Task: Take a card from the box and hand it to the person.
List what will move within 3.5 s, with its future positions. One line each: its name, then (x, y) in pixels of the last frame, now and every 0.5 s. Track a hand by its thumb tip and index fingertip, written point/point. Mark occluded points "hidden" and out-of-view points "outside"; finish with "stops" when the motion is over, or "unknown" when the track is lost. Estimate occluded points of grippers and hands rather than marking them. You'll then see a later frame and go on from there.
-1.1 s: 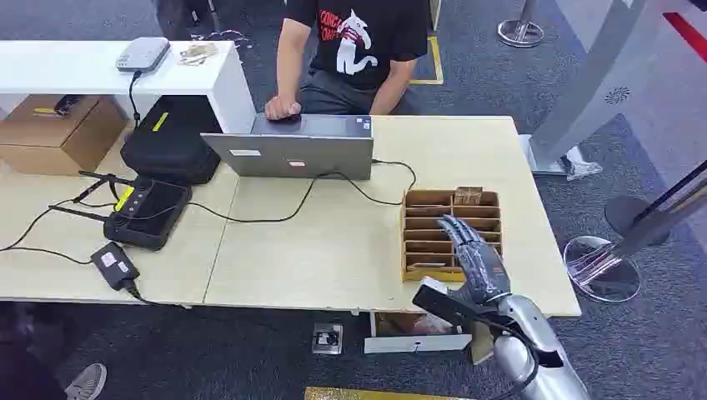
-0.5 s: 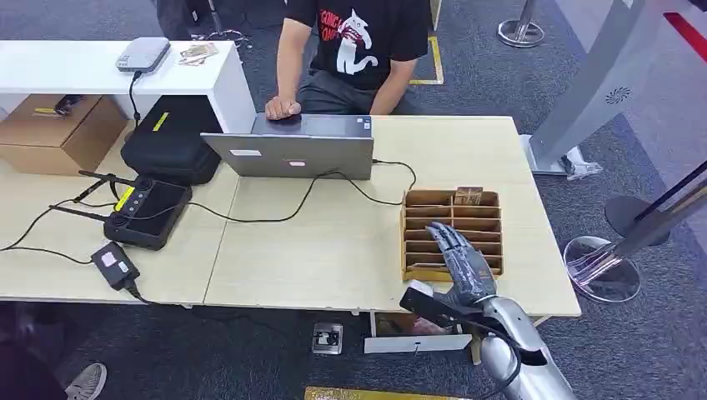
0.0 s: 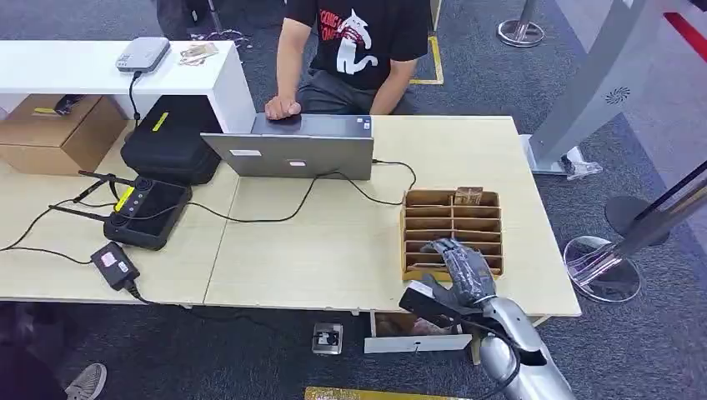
small brown card: (430, 266) (431, 265) (440, 249) (447, 198) (446, 152) (412, 130) (335, 105) (214, 61)
robot hand: (425, 276)/(421, 250) (428, 266)/(423, 262) (434, 248)/(431, 242) (441, 195)/(439, 189) (440, 151)/(440, 140) (411, 141)/(411, 113) (407, 145)/(409, 86) (419, 145)/(413, 77)
human hand on the left: (298, 109)/(287, 115) (298, 109)/(287, 115) (298, 109)/(287, 115) (317, 108)/(309, 116) (331, 106)/(326, 117) stops
human hand on the right: outside outside outside outside (432, 107)/(423, 127) (426, 127)/(420, 147) (359, 106)/(361, 115) (266, 60)/(263, 54)

